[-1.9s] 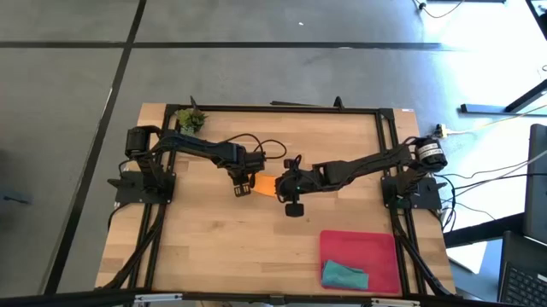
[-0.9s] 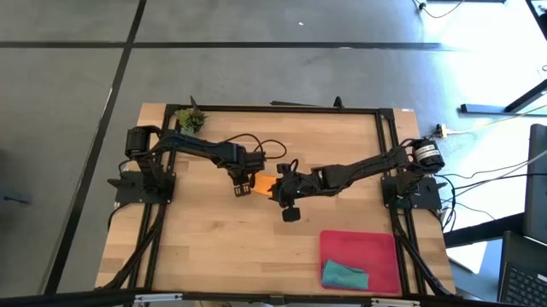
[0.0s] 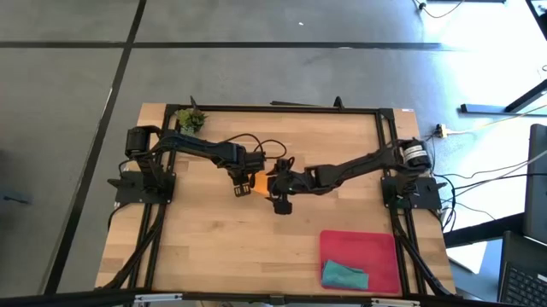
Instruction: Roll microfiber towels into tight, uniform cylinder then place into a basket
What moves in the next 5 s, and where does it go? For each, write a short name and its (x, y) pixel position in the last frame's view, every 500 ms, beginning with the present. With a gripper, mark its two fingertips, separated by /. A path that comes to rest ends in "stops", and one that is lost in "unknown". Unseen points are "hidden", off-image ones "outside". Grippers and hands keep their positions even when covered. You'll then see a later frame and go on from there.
orange rolled towel: (263, 184) (263, 184) (263, 184) (263, 183) (262, 182) (262, 180) (262, 180) (261, 180) (259, 180) (264, 179) (288, 191)
robot's left gripper: (241, 176)/(242, 180) (241, 176)/(242, 180) (241, 176)/(242, 180) (241, 176)/(242, 180) (241, 176)/(242, 180) (242, 176)/(242, 180) (242, 177)/(243, 181) (243, 174)/(244, 181) (240, 162)/(242, 169) (231, 160)/(233, 167) (230, 170)/(231, 178)
robot's right gripper: (266, 197)/(267, 175) (262, 194)/(263, 173) (260, 197)/(260, 177) (259, 193)/(261, 174) (261, 190)/(262, 178) (261, 187)/(262, 181) (261, 186)/(262, 181) (261, 186)/(261, 181) (262, 185)/(262, 184) (267, 180)/(267, 179) (292, 184)/(292, 183)

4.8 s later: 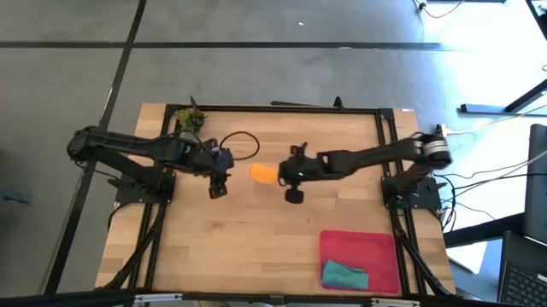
orange rolled towel: (274, 177) (309, 214) (336, 242) (348, 255) stops
robot's left gripper: (230, 167)/(231, 175) (230, 177)/(231, 185) (237, 191)/(237, 199) (238, 192)/(237, 201) (240, 193)/(239, 201) (240, 193)/(239, 201) (240, 193)/(240, 202) (240, 195)/(239, 203) (240, 195)/(239, 203) (237, 189)/(237, 191) (223, 173)/(223, 173)
robot's right gripper: (278, 176)/(278, 175) (315, 216)/(314, 214) (346, 242)/(346, 241) (355, 258)/(355, 256) (348, 255)/(349, 254) (348, 258)/(349, 251) (346, 262)/(348, 249) (351, 260)/(353, 246) (341, 240)/(342, 226) (338, 194)/(338, 188) (337, 185)/(337, 184)

